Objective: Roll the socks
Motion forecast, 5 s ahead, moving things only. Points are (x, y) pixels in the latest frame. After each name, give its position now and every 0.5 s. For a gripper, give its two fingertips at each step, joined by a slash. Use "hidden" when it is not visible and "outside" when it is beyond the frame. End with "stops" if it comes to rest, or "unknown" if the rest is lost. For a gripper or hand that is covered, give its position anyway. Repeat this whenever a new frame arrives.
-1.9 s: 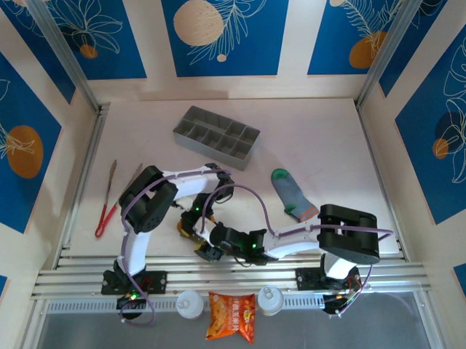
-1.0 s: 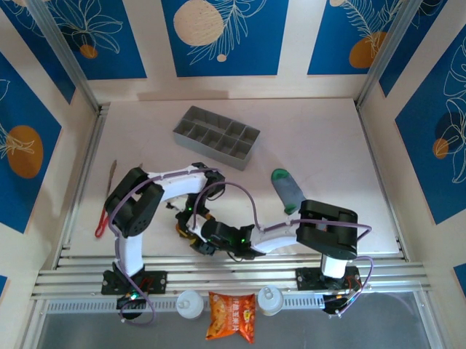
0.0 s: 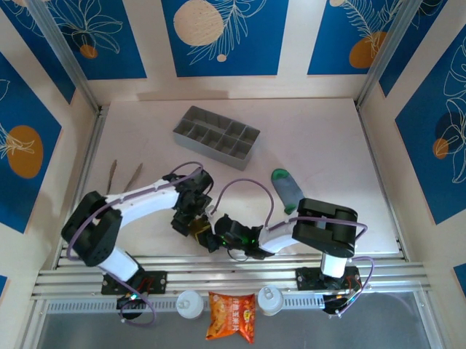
mustard and orange sock: (202, 227) (203, 227) (206, 225) (208, 223) (215, 220) (221, 216) (221, 216) (221, 216) (220, 216) (224, 214) (224, 214)
robot's left gripper: (189, 230)/(204, 208) (185, 231)/(196, 214) (195, 238)/(203, 227) (194, 232)/(195, 230) (207, 223)/(209, 220) (211, 221)/(214, 218) (212, 221)/(215, 219) (212, 222)/(215, 220) (211, 222)/(214, 220) (205, 223)/(223, 212) (203, 218)/(219, 202)
robot's right gripper: (201, 235)/(203, 233) (201, 234)/(203, 233) (202, 232)/(204, 232) (200, 230)/(202, 228) (223, 225)/(230, 223) (234, 221)/(242, 222) (220, 221)/(228, 223) (219, 220)/(227, 222) (220, 221)/(220, 221) (226, 220)/(226, 220) (226, 220)/(226, 220)

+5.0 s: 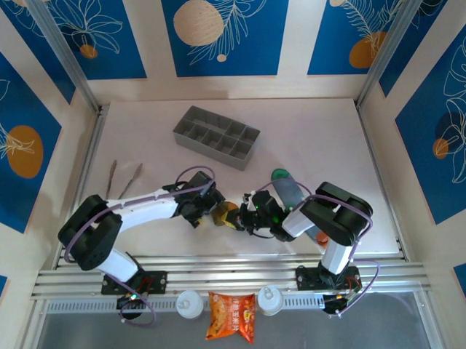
robot's left gripper: (203, 218)/(219, 202) (210, 210)/(220, 202) (205, 215)/(220, 202) (210, 213)/(220, 206) (216, 212)/(222, 209) (200, 216)/(205, 211) (212, 217)/(216, 213) (214, 216)/(218, 212) stops
robot's right gripper: (226, 220)/(226, 220) (226, 220)/(226, 220) (225, 219)/(225, 219) (225, 217)/(225, 217) (226, 216)/(226, 216) (210, 215)/(213, 216) (231, 212)/(236, 214) (235, 217)/(240, 220) (227, 209)/(235, 215) (222, 209)/(229, 215) (224, 212)/(225, 213)

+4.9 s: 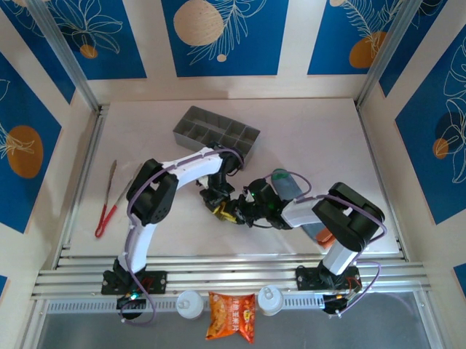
robot's left gripper: (215, 215)/(220, 212) (212, 214)/(224, 207) (206, 215)/(223, 200) (211, 211)/(220, 199) (222, 208)/(226, 204) (220, 209)/(222, 207) (221, 209)/(224, 207) stops
robot's right gripper: (223, 211)/(225, 213) (228, 214)/(228, 215) (229, 211)/(230, 211) (229, 210)/(229, 210) (229, 209)/(229, 209) (233, 208)/(239, 215) (251, 219)/(257, 225) (251, 219)/(257, 225) (235, 214)/(244, 220) (228, 210)/(235, 217) (226, 208)/(231, 214)

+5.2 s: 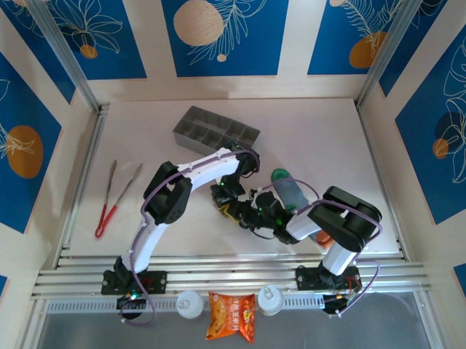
mustard and orange sock: (229, 206) (229, 207) (229, 206) (228, 205) (228, 205) (221, 202) (204, 196) (213, 171) (223, 145) (232, 120) (234, 127)
robot's left gripper: (222, 211)/(225, 210) (221, 211)/(225, 210) (215, 210)/(234, 206) (217, 210)/(234, 207) (225, 209)/(226, 209) (220, 207)/(225, 205) (203, 197)/(208, 194) (210, 160)/(214, 156) (226, 129)/(228, 124) (232, 119)/(233, 113) (234, 128)/(235, 122)
robot's right gripper: (226, 209)/(230, 212) (227, 212)/(228, 213) (228, 211)/(229, 212) (228, 212)/(229, 212) (229, 213)/(229, 213) (242, 206)/(248, 213) (255, 199)/(261, 204) (258, 193)/(264, 198) (249, 139)/(253, 159) (244, 105)/(237, 130) (231, 108)/(239, 127)

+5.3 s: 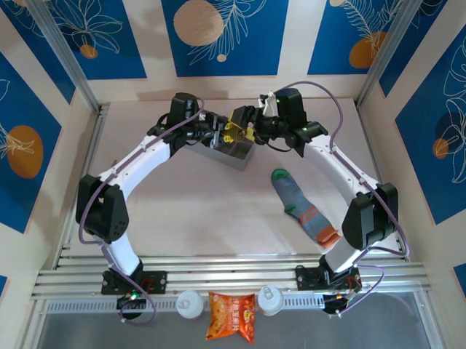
mustard and orange sock: (234, 131) (234, 132) (234, 134) (234, 134) (234, 134) (236, 138) (238, 143) (240, 146) (242, 149) stops
robot's left gripper: (235, 133)/(236, 127) (236, 137)/(237, 131) (237, 138)/(238, 132) (237, 138)/(238, 132) (238, 139)/(239, 130) (236, 147)/(241, 127) (207, 154)/(223, 131) (190, 175)/(208, 156) (188, 179)/(205, 161) (188, 180)/(204, 164) (195, 174)/(210, 158)
robot's right gripper: (229, 121)/(240, 131) (228, 132)/(240, 136) (226, 136)/(240, 137) (228, 137)/(238, 137) (236, 136)/(237, 136) (234, 137)/(234, 137) (246, 144)/(246, 144) (246, 143)/(246, 143) (249, 147)/(249, 147) (248, 147)/(248, 147) (242, 147)/(242, 147)

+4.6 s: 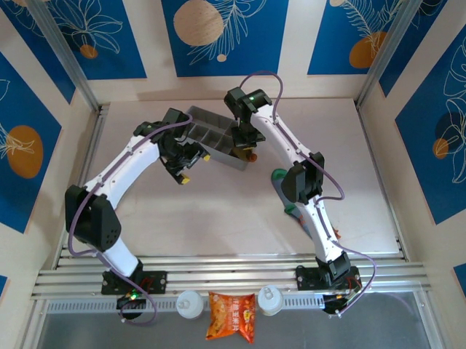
robot's left gripper: (189, 178)/(205, 161) (196, 174)/(210, 158) (195, 176)/(210, 158) (192, 181)/(208, 163) (191, 183)/(206, 166) (190, 183)/(205, 166) (190, 183)/(205, 165) (188, 183)/(203, 165) (185, 186)/(199, 168) (181, 188)/(197, 171) (172, 203)/(189, 188)
robot's right gripper: (248, 147)/(248, 147) (240, 147)/(240, 147) (234, 146)/(242, 145) (250, 138)/(261, 142) (241, 149)/(245, 153) (249, 151)/(249, 151) (247, 152)/(247, 152) (243, 145)/(251, 148) (229, 147)/(232, 149) (244, 131)/(255, 139) (291, 208)/(300, 219)

